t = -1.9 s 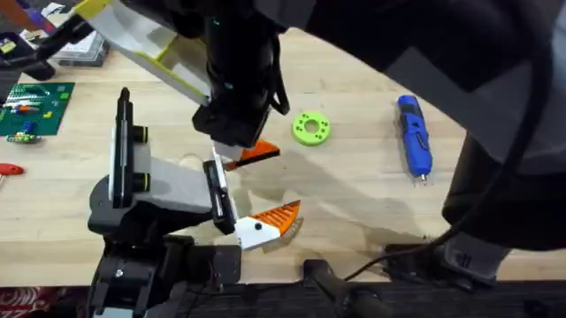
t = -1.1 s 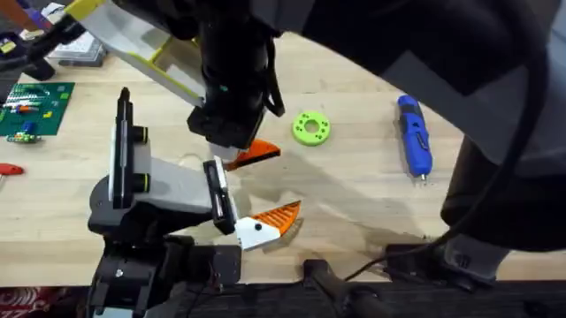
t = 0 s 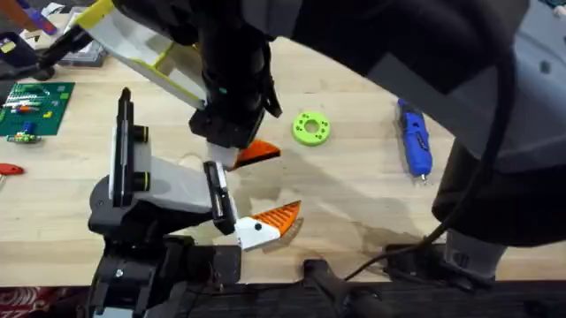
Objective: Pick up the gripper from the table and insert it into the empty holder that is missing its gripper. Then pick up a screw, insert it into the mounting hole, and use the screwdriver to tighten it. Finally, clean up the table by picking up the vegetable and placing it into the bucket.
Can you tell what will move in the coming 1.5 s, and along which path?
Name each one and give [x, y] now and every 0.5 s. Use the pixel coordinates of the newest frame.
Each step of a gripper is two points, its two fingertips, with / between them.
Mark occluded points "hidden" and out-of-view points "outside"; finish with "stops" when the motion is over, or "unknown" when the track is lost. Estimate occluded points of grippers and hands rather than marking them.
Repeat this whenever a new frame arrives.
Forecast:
right gripper: [234, 152]/[236, 146] [238, 139]/[236, 122] [242, 127]/[235, 98] [244, 119]/[235, 83]

